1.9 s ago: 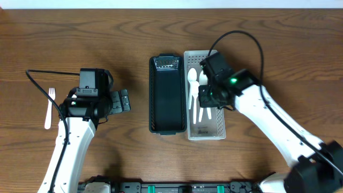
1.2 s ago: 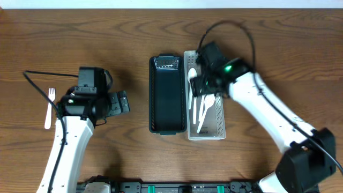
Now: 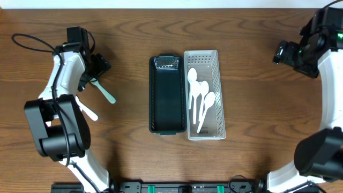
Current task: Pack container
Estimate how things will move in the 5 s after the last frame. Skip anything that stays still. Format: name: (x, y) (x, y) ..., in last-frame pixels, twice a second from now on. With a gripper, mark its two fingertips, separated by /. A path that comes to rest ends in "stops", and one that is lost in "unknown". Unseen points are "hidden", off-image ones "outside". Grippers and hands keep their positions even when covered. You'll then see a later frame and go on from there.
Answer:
mint green plastic fork: (102, 90) (102, 90) (102, 90) (102, 90) (105, 91) (130, 86) (164, 99) (162, 105) stops
robot's left gripper: (84, 82)/(104, 68) (85, 86)/(103, 71) (87, 87)/(104, 74) (92, 81)/(97, 77) (94, 81)/(98, 78) (126, 67)/(132, 65) (167, 84)/(173, 85) (163, 87)/(175, 90) (66, 66)/(95, 61) (28, 90)/(53, 83) (29, 100)/(51, 95)
robot's right gripper: (275, 58)/(299, 69) (273, 60)/(297, 71) (273, 60)/(297, 71) (273, 61)/(297, 71) (273, 61)/(297, 71) (273, 60)/(297, 70) (273, 61)/(297, 71) (273, 63)/(297, 72) stops

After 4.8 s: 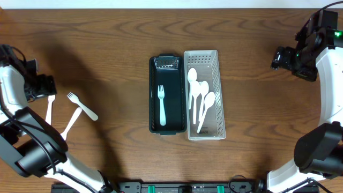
white plastic fork: (50, 108) (50, 108) (50, 108) (50, 108) (51, 107) (67, 89) (98, 68) (147, 80) (168, 87) (169, 91) (169, 92)
robot's left gripper: (29, 95)/(53, 90) (37, 107)/(57, 102) (37, 107)/(56, 103) (38, 108)/(57, 104) (46, 106)/(50, 105) (67, 96)/(69, 96) (113, 57)/(115, 57) (168, 73)/(170, 73) (163, 85)/(175, 87) (135, 55)/(158, 57) (49, 108)/(54, 76)

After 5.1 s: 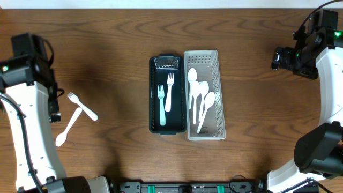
white plastic spoon: (68, 128) (68, 128) (68, 128) (68, 128) (70, 128) (72, 128) (68, 105) (108, 79) (143, 77) (152, 87) (161, 98)
robot's left gripper: (47, 117)/(44, 86) (61, 145)/(43, 125) (63, 149)/(45, 133) (67, 144)/(51, 128) (69, 144)/(58, 133) (65, 141)/(61, 137) (57, 125)/(54, 119) (84, 55)/(88, 50) (154, 64)/(161, 64) (159, 77)/(171, 79) (127, 55)/(153, 58)

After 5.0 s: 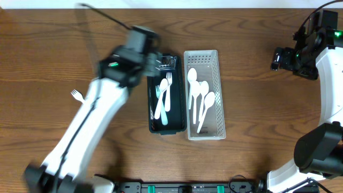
white plastic fork: (86, 104) (86, 104) (86, 104) (86, 104) (86, 104) (87, 103) (96, 92) (127, 78) (162, 88) (161, 106) (161, 111)
robot's left gripper: (127, 55)/(153, 58) (44, 92)/(63, 71) (66, 106)/(79, 87) (70, 102)/(83, 84) (74, 97)/(84, 85) (77, 96)/(84, 88) (80, 99)/(84, 95) (121, 47)/(126, 45) (165, 73)/(171, 73) (160, 77)/(175, 78) (91, 25)/(121, 19)
robot's right gripper: (272, 65)/(297, 73) (272, 66)/(297, 74) (271, 67)/(297, 74) (271, 67)/(297, 75) (271, 68)/(297, 76) (271, 68)/(297, 76) (271, 69)/(297, 76) (271, 68)/(297, 76) (271, 67)/(297, 74) (272, 63)/(298, 69) (240, 12)/(268, 10)

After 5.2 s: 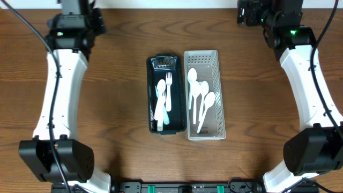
robot's left gripper: (60, 24)/(91, 18) (64, 55)/(93, 50) (76, 99)/(105, 93) (68, 102)/(99, 95) (78, 117)/(106, 111) (83, 131)/(110, 126) (83, 132)/(110, 127) (83, 132)/(110, 127) (83, 132)/(110, 127) (80, 129)/(109, 124) (77, 112)/(107, 106)
robot's right gripper: (239, 3)/outside (261, 22)/(289, 23) (265, 63)/(293, 67) (266, 83)/(296, 88) (259, 107)/(287, 110) (258, 120)/(288, 121) (255, 103)/(286, 102) (248, 108)/(278, 106) stops

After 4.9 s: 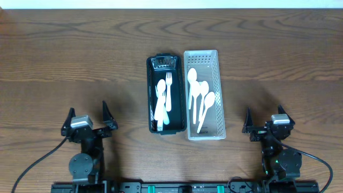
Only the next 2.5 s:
robot's left gripper: (73, 110)/(103, 104) (85, 111)/(114, 109) stops

